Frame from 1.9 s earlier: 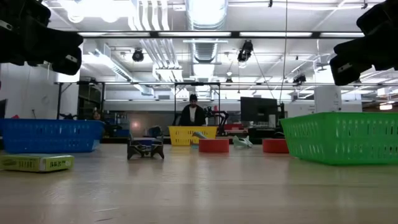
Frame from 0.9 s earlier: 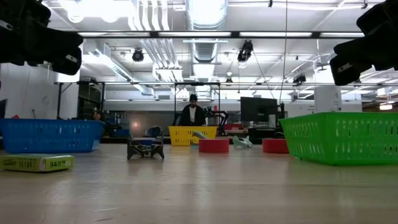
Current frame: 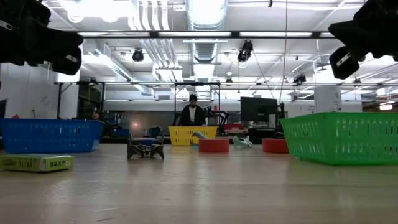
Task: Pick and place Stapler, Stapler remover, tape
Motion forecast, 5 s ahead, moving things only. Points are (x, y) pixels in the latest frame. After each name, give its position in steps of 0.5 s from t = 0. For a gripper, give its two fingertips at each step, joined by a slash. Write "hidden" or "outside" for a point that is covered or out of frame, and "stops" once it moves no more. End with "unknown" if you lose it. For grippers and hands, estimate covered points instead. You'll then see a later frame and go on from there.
red tape roll: (277, 146) (277, 146) (277, 146) (277, 146) (277, 146) (277, 146) (277, 145) (279, 135) (291, 109) (326, 118) (361, 127)
robot's right gripper: (329, 31)/(329, 31) (312, 45)/(312, 45) (295, 61)/(294, 71) (270, 83)/(278, 92) (269, 123)/(276, 126) (276, 140)/(283, 140) (279, 149)/(283, 148) (280, 141)/(281, 141) (289, 99)/(290, 100) (348, 101)/(349, 102) (368, 130)/(369, 130)

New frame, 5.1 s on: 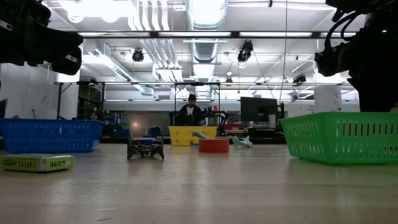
red tape roll: (368, 129) (366, 151) stops
yellow-green staple box: hidden hidden hidden hidden hidden hidden hidden hidden (237, 50) (208, 56) (196, 80)
robot's right gripper: (368, 132)/(370, 132) (367, 130)/(369, 130) (375, 60)/(358, 75) outside outside outside outside outside (285, 60)/(276, 61) (192, 56)/(194, 56) (194, 80)/(199, 82)

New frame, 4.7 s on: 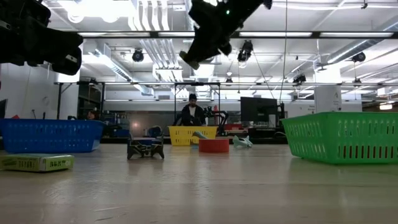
red tape roll: (214, 146) (214, 146) (214, 146) (214, 146) (214, 146) (214, 146) (214, 146) (214, 146) (215, 142) (218, 132) (224, 110)
yellow-green staple box: (189, 60) (201, 93) (205, 113) (208, 128) hidden hidden hidden hidden hidden hidden hidden
robot's right gripper: (187, 62)/(190, 63) (195, 91)/(200, 94) (201, 119)/(206, 120) (204, 128)/(210, 129) (203, 127)/(211, 128) (199, 110)/(206, 111) (195, 106)/(198, 108) (210, 129)/(210, 129) (212, 145)/(212, 145) (212, 142)/(212, 142) (220, 110)/(220, 111)

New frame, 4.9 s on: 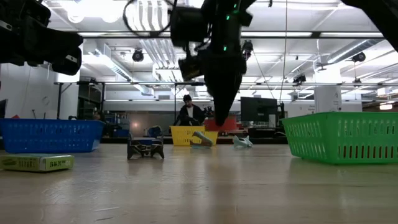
red tape roll: (221, 124) (239, 55) (305, 59) (338, 94) (359, 119) (361, 127) (363, 131) stops
robot's right gripper: (220, 123)/(220, 123) (240, 50)/(240, 52) (306, 57)/(306, 58) (345, 95)/(345, 96) (359, 124)/(360, 124) (361, 132)/(362, 133) (361, 132)/(362, 133) (332, 91)/(334, 98) (267, 48)/(271, 57) (252, 52)/(254, 57) (247, 88)/(251, 89)

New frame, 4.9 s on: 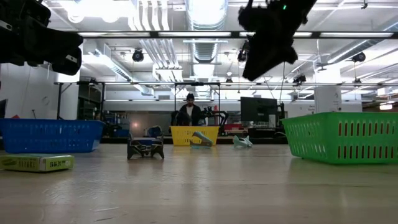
mint green stapler: (243, 142) (243, 142) (243, 142) (243, 142) (244, 142) (234, 132) (219, 118) (203, 102) (186, 77) (172, 44) (167, 7)
robot's left gripper: (77, 46)/(75, 45) (77, 46)/(75, 45) (77, 46)/(75, 45) (77, 46)/(75, 45) (77, 46)/(75, 45) (77, 46)/(75, 44) (77, 46)/(75, 45) (77, 46)/(75, 45) (80, 29)/(78, 28) (97, 17)/(96, 15) outside
robot's right gripper: (245, 79)/(249, 81) (246, 108)/(250, 110) (245, 125)/(249, 127) (243, 135)/(249, 136) (244, 142)/(246, 142) (243, 141)/(244, 141) (221, 119)/(222, 120) (202, 100)/(203, 101) (178, 67)/(179, 69) (168, 43)/(169, 44) outside/(174, 1)

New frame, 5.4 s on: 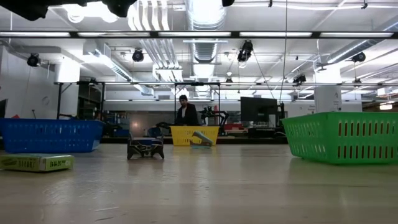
mint green stapler: hidden hidden hidden hidden hidden hidden (141, 42) (126, 65) (100, 98) (80, 120) (86, 119)
robot's left gripper: outside outside outside outside outside outside outside (124, 49)/(124, 49) (91, 92)/(91, 92) (79, 107)/(79, 107) (86, 105)/(86, 105)
robot's right gripper: outside outside outside outside outside outside (184, 1)/(191, 8) (187, 12)/(194, 18) (190, 22)/(197, 28) stops

